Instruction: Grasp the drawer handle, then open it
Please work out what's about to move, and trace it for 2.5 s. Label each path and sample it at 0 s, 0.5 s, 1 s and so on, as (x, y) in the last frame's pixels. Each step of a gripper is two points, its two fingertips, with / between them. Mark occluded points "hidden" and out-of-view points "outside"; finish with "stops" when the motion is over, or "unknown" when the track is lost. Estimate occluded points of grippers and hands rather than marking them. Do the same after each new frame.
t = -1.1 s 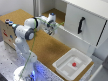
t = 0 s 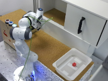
gripper: (40, 28)/(36, 25) (37, 28)/(33, 24) (35, 29)/(30, 26) (34, 31)/(29, 28) (33, 31)/(29, 27) (32, 31)/(29, 27)

